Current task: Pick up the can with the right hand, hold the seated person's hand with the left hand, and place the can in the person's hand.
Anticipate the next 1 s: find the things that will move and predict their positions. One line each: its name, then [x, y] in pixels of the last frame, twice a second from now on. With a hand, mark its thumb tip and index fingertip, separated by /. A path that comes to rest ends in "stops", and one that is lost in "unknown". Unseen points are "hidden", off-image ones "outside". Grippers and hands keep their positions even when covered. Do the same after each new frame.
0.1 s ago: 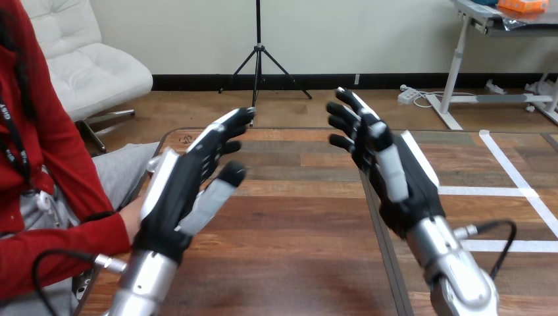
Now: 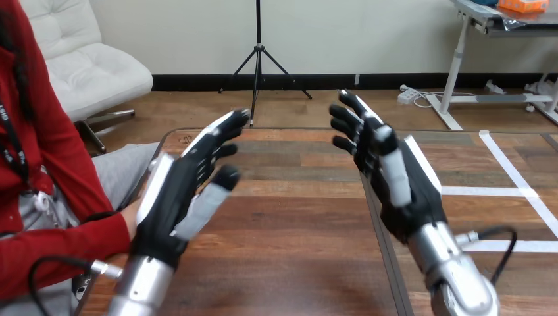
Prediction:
left robot hand: [233, 172]/[247, 113] [193, 186]/[214, 129] [180, 182]/[201, 132]
right robot hand: [383, 132]/[342, 93] [405, 161]/[348, 117] [422, 179]/[355, 134]

